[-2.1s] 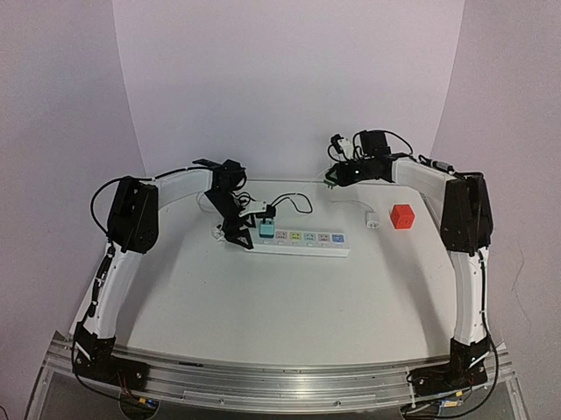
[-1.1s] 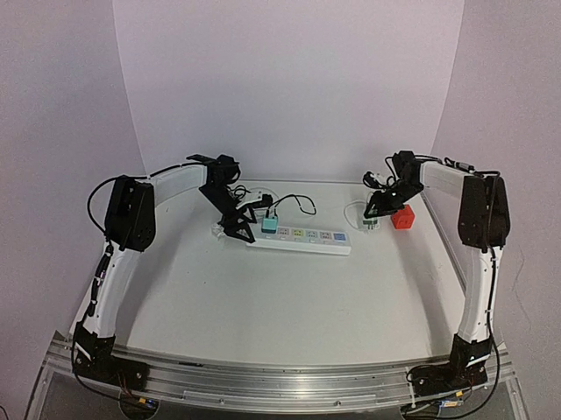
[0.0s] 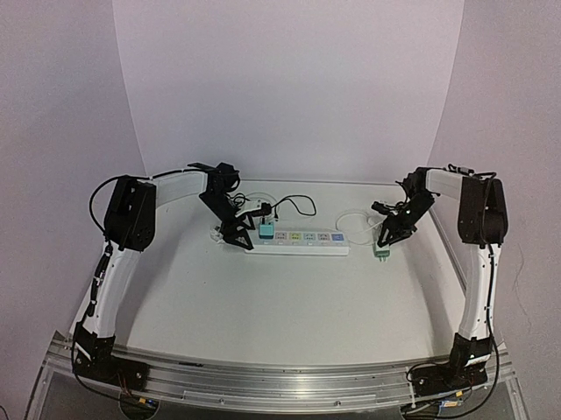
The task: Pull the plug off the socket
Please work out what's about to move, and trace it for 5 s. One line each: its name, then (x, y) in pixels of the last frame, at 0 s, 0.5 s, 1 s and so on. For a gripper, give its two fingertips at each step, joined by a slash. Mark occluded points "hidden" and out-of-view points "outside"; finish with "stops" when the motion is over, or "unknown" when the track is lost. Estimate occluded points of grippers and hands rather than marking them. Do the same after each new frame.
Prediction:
robot's left gripper: (253, 230)/(251, 246) (254, 230)/(251, 247) (253, 229)/(251, 247) (253, 229)/(251, 247) (253, 229)/(252, 246) (253, 229)/(252, 246) (253, 229)/(252, 246) (252, 226)/(251, 246) (249, 214)/(249, 235) (237, 199)/(240, 220) (238, 199)/(241, 219)
robot's right gripper: (378, 244)/(384, 243) (381, 241)/(391, 238) (400, 240)/(412, 233) (319, 220)/(326, 207) (272, 232)/(277, 221) (260, 247)/(265, 237) (265, 242)/(265, 242) (259, 225)/(259, 225) (264, 201)/(264, 201) (299, 146)/(299, 146) (351, 122)/(351, 122)

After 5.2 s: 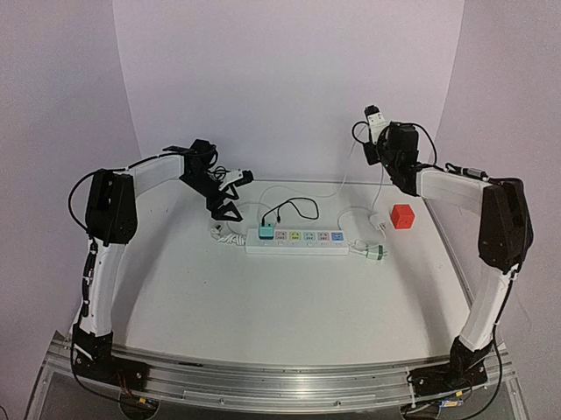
green plug with white cable: (374, 252) (374, 252) (374, 252) (374, 252) (377, 252) (389, 252) (410, 254) (409, 254) (409, 254) (409, 254) hidden
robot's left gripper: (238, 197)/(241, 218) (237, 199)/(241, 219) (237, 202)/(240, 222) (237, 204)/(240, 223) (237, 205)/(240, 224) (236, 205)/(239, 225) (236, 206)/(239, 226) (241, 217)/(242, 237) (252, 224)/(251, 244) stops
robot's right gripper: (371, 136)/(371, 136) (368, 170)/(377, 164) (364, 198)/(381, 182) (367, 252)/(375, 232) (366, 261)/(372, 246) (388, 253)/(394, 248) (399, 256)/(416, 251) (398, 210)/(421, 200) (292, 227)/(297, 204) (268, 231)/(272, 215) (262, 232)/(264, 224)

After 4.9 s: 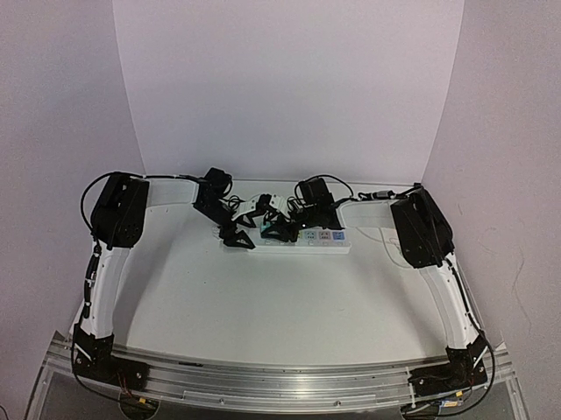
teal plug with black cable: (267, 230) (268, 230) (269, 210) (270, 190) (297, 185) (359, 210) (378, 256) (386, 259) (391, 258) (389, 257) (386, 256)
robot's left gripper: (255, 227)/(254, 246) (256, 227)/(254, 245) (256, 226)/(254, 245) (257, 229)/(255, 242) (257, 229)/(256, 242) (260, 219)/(261, 232) (260, 214)/(265, 225) (257, 212)/(265, 220) (255, 221)/(263, 229) (258, 216)/(265, 231) (268, 228)/(268, 250)
robot's right gripper: (262, 233)/(265, 223) (262, 231)/(263, 226) (263, 227)/(265, 222) (262, 188)/(264, 183) (291, 178)/(294, 175) (359, 223)/(362, 224) (371, 256)/(374, 257) (378, 255)/(387, 256) (382, 245)/(396, 243) (373, 232)/(388, 229) (362, 227)/(378, 222)

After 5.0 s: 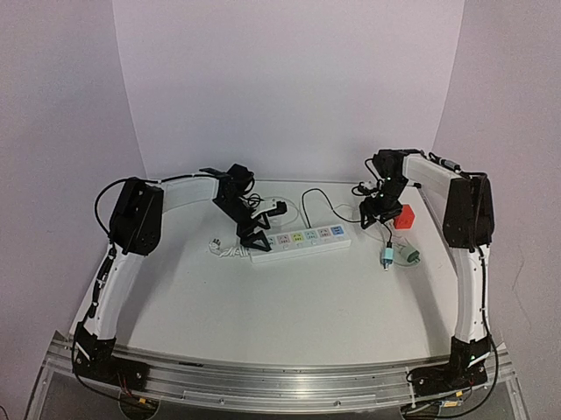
teal plug with black cable: (387, 256) (384, 256) (384, 256) (384, 256) (384, 256) (383, 256) (379, 251) (375, 247) stops
robot's left gripper: (268, 228)/(268, 249) (267, 227)/(265, 249) (269, 240)/(269, 263) (264, 222)/(267, 248) (260, 224)/(264, 249) (257, 227)/(261, 251) (255, 223)/(257, 248) stops
robot's right gripper: (363, 226)/(379, 221) (367, 226)/(385, 218) (367, 220)/(386, 211) (371, 234)/(390, 228) (378, 252)/(394, 251) (381, 250)/(387, 251) (379, 243)/(382, 245) (376, 240)/(383, 246) (371, 239)/(383, 240) (373, 230)/(393, 232) (371, 244)/(386, 246)

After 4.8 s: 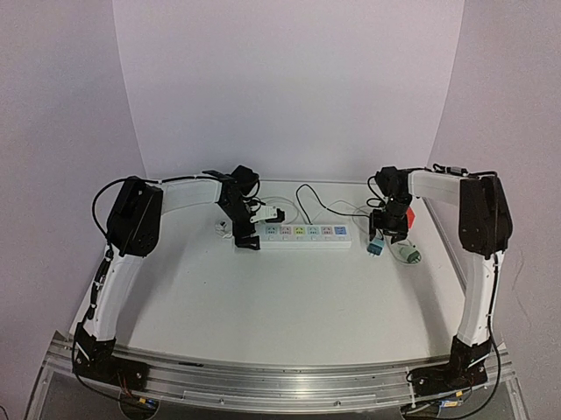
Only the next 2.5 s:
robot's left gripper: (255, 221)/(257, 247) (255, 220)/(256, 246) (255, 218)/(257, 243) (253, 221)/(256, 244) (168, 168)/(191, 178) (125, 238)/(153, 238)
robot's right gripper: (371, 238)/(389, 241) (372, 247)/(382, 248) (365, 246)/(387, 245) (367, 218)/(394, 217) (410, 219)/(436, 225) (421, 255)/(448, 259)

